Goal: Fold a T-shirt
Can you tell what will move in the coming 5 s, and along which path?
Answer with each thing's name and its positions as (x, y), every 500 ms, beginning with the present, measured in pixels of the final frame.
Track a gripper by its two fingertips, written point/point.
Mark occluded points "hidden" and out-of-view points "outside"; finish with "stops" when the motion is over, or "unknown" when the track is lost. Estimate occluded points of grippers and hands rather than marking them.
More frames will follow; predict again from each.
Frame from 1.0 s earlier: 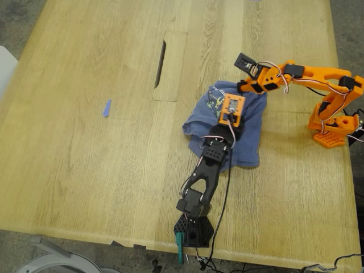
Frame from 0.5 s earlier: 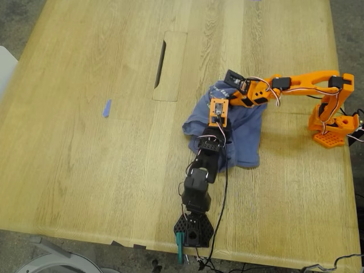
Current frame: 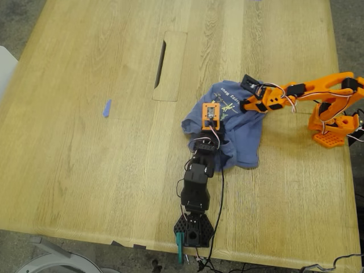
left gripper: (213, 135)/(209, 134) (197, 135)/(193, 136) (191, 133)/(187, 133) (214, 121)/(207, 121) (220, 130)/(216, 130) (206, 129)/(202, 129) (193, 129)/(188, 129) (174, 147)/(169, 150) (154, 170)/(148, 177) (149, 198)/(146, 207) (146, 220)/(143, 230)
right gripper: (241, 107)/(243, 111) (261, 107)/(263, 112) (269, 104)/(270, 108) (261, 89)/(263, 95) (235, 104)/(237, 109) (251, 104)/(253, 110) (267, 105)/(268, 111) (285, 94)/(283, 98) (304, 80)/(297, 82) (318, 86)/(311, 90) (330, 91)/(321, 96)

